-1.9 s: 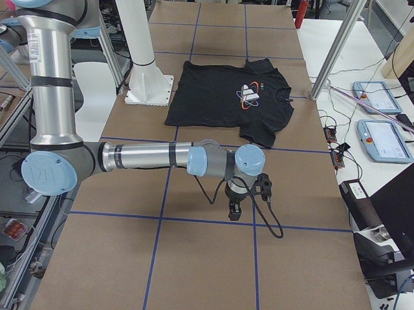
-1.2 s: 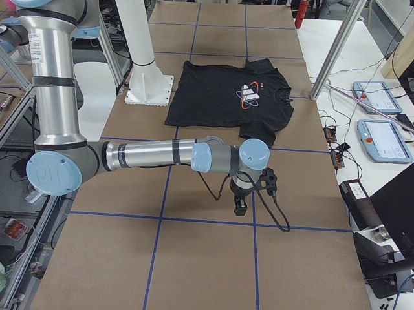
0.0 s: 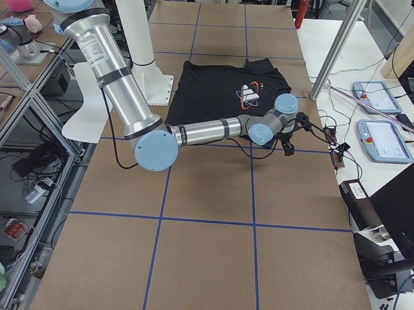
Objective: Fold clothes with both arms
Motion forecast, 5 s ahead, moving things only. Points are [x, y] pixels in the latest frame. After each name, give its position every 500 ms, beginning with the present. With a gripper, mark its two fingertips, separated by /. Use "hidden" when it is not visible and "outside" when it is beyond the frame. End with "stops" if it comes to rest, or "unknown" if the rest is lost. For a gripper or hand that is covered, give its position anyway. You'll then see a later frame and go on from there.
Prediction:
robot's left gripper: [263, 3]/[261, 7] [264, 3]/[263, 8] [265, 3]/[263, 8] [265, 3]/[264, 8] [266, 3]/[264, 8] [266, 3]/[265, 7] [267, 3]/[265, 8] [267, 3]/[265, 8] [267, 3]/[265, 8] [268, 22]/[268, 26] [269, 49]/[270, 53]
robot's right gripper: [278, 139]/[287, 154] [277, 132]/[283, 146] [271, 136]/[276, 149] [267, 140]/[272, 151] [268, 146]/[269, 148] [272, 134]/[272, 134] [269, 106]/[269, 106] [267, 92]/[268, 92] [270, 87]/[272, 95] [280, 80]/[281, 94] [279, 87]/[280, 103]

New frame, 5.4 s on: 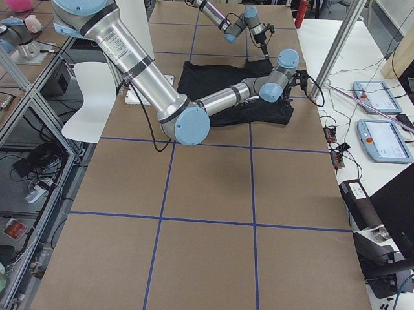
robot's left gripper: [267, 58]/[268, 62] [267, 60]/[268, 63] [267, 60]/[268, 63] [267, 61]/[268, 64] [267, 62]/[268, 64] [269, 62]/[269, 62] [269, 56]/[269, 56] [260, 58]/[260, 58] [261, 75]/[262, 75] [269, 82]/[270, 82] [268, 80]/[272, 81]

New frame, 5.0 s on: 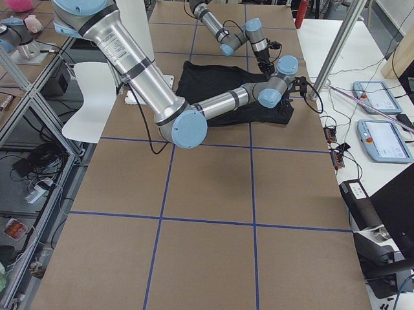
robot's left gripper: [268, 81]/[272, 82] [254, 69]/[259, 70] [233, 51]/[237, 51] [228, 46]/[231, 47] [226, 44]/[229, 44] stops
robot's right gripper: [278, 95]/[279, 110] [270, 96]/[269, 112] [247, 100]/[242, 115] [207, 100]/[203, 114] [181, 107]/[176, 121] [174, 114]/[170, 127] [169, 115]/[165, 126] [167, 117]/[164, 127] stops

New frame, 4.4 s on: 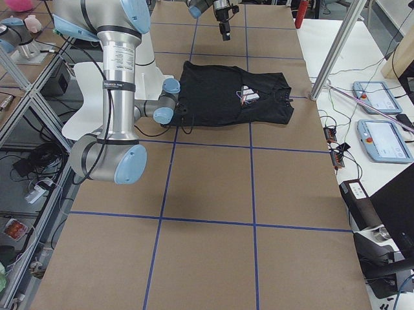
robot's left gripper: [226, 43]/[229, 43] [226, 43]/[229, 43] [225, 43]/[229, 43] [225, 43]/[228, 42] [217, 49]/[219, 49] [205, 56]/[207, 58] [195, 61]/[196, 64] [192, 63]/[192, 67] [190, 64]/[190, 68] stops
robot's right gripper: [167, 121]/[165, 127] [166, 121]/[164, 126] [167, 120]/[164, 125] [169, 121]/[169, 121] [172, 111]/[172, 111] [174, 103]/[174, 103] [175, 99]/[175, 100] stops

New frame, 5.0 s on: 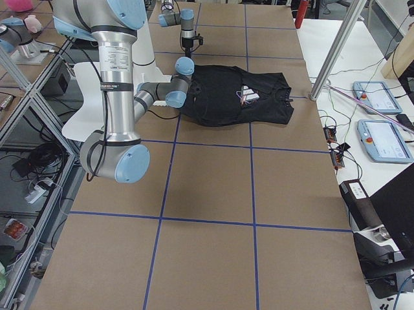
robot's left gripper: [188, 66]/[189, 69] [187, 67]/[187, 70] [186, 67]/[186, 70] [186, 66]/[186, 68] [186, 65]/[186, 67] [186, 65]/[186, 67] [186, 65]/[186, 66] [184, 60]/[184, 60] [186, 48]/[186, 48] [193, 41]/[193, 41] [198, 38]/[198, 38]
robot's right gripper: [177, 99]/[177, 99] [177, 99]/[177, 99] [178, 99]/[177, 99] [178, 99]/[178, 99] [178, 99]/[178, 100] [178, 99]/[178, 100] [178, 99]/[178, 100] [180, 98]/[180, 98] [186, 93]/[186, 94] [191, 90]/[191, 91] [196, 89]/[196, 89]

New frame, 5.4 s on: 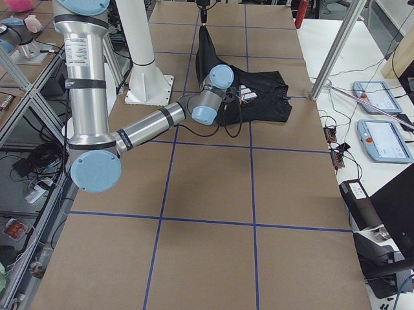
black printed T-shirt: [237, 88] [239, 89] [241, 89] [249, 90] [252, 90] [255, 91] [258, 91] [259, 90] stops
robot's left gripper: [204, 32]/[204, 32] [208, 27]/[208, 27] [207, 27]/[207, 27] [219, 28]/[219, 28] [235, 30]/[235, 30] [256, 34]/[256, 34] [268, 43]/[268, 44] [273, 48]/[273, 48] [274, 49]/[274, 49] stops
robot's right gripper: [203, 94]/[203, 95] [210, 108]/[209, 108] [214, 104]/[213, 104] [227, 92]/[226, 92] [245, 86]/[244, 86] [267, 88]/[267, 88] [276, 93]/[276, 93] [279, 103]/[279, 103] [285, 117]/[285, 117] [286, 121]/[286, 121] [286, 116]/[286, 116]

